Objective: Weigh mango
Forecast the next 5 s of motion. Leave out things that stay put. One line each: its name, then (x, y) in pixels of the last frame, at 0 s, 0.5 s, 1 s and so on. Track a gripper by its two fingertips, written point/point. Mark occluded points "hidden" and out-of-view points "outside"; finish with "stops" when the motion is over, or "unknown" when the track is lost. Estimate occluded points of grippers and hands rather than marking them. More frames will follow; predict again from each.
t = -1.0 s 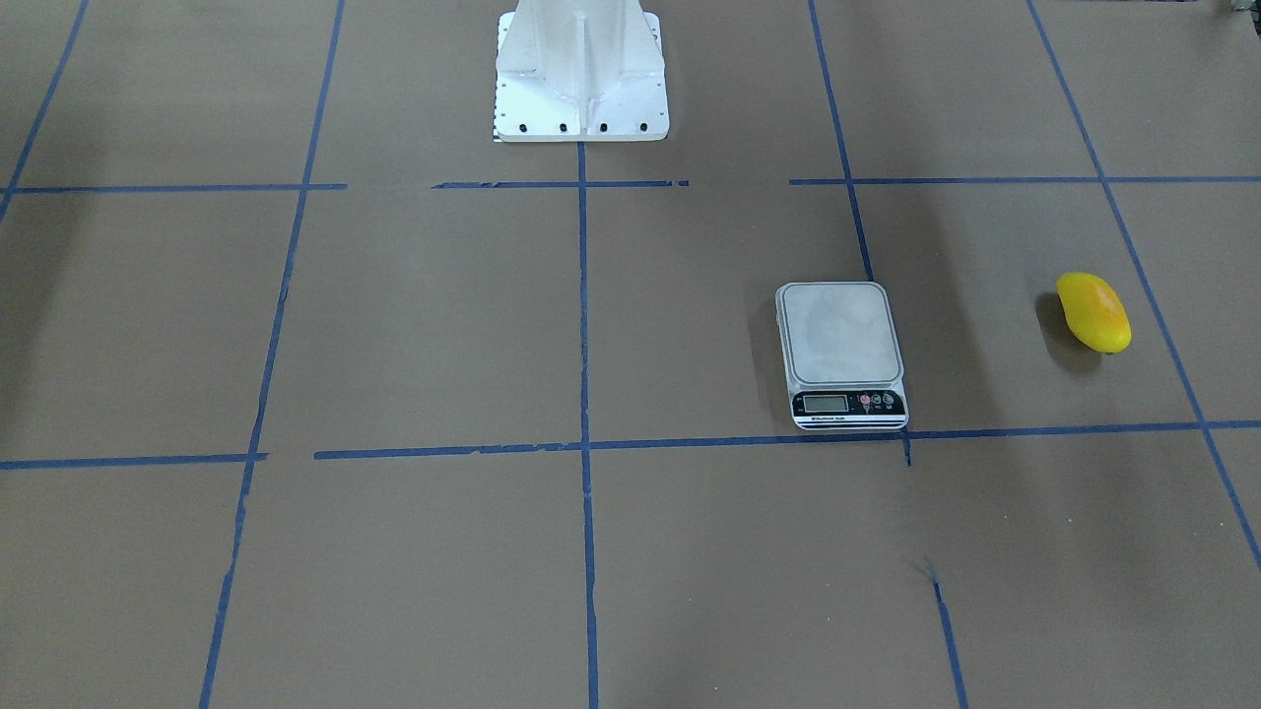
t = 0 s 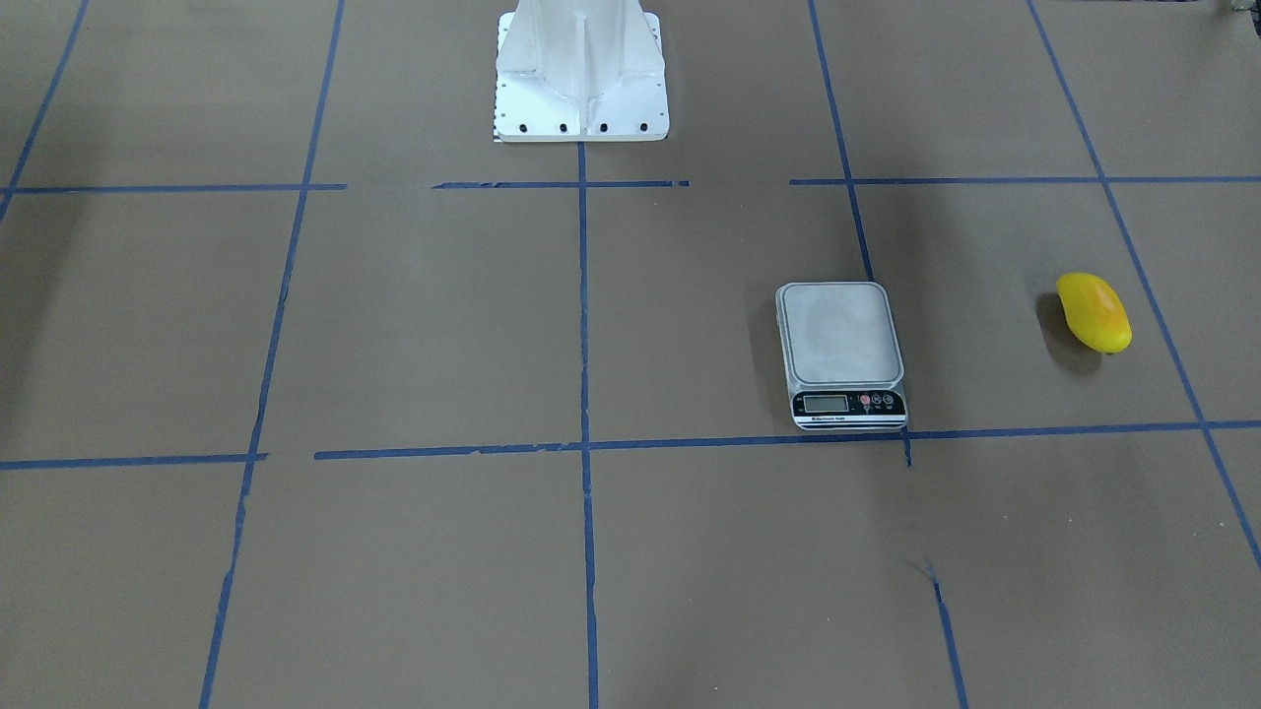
yellow mango: (1094, 313) (1094, 313) (1094, 313) (1092, 313) (1084, 313) (1037, 316) (974, 320) (911, 324) (862, 322) (822, 319) (822, 318)
robot's left gripper: outside (1238, 287)/(1174, 290) (1153, 302)/(1094, 306) (1120, 309)/(1062, 312) (1099, 311)/(1045, 312) (1085, 307)/(1047, 307) (1059, 292)/(1016, 294) (939, 318)/(897, 323) (848, 314)/(807, 320) (834, 317)/(794, 321) (851, 313)/(788, 319)

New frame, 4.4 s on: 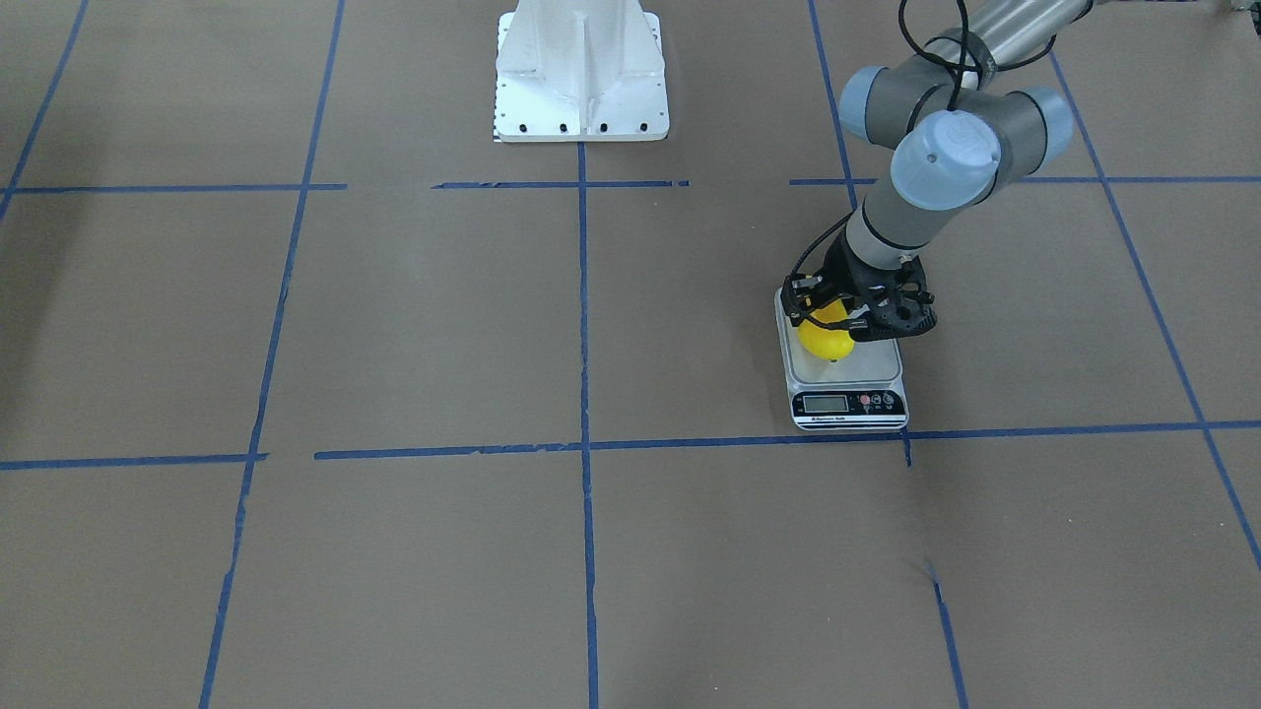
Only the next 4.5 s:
robot's left gripper: (835, 317)/(795, 321) (848, 313)/(787, 319) (897, 315)/(831, 321) (1106, 311)/(1027, 310) outside outside outside outside stops

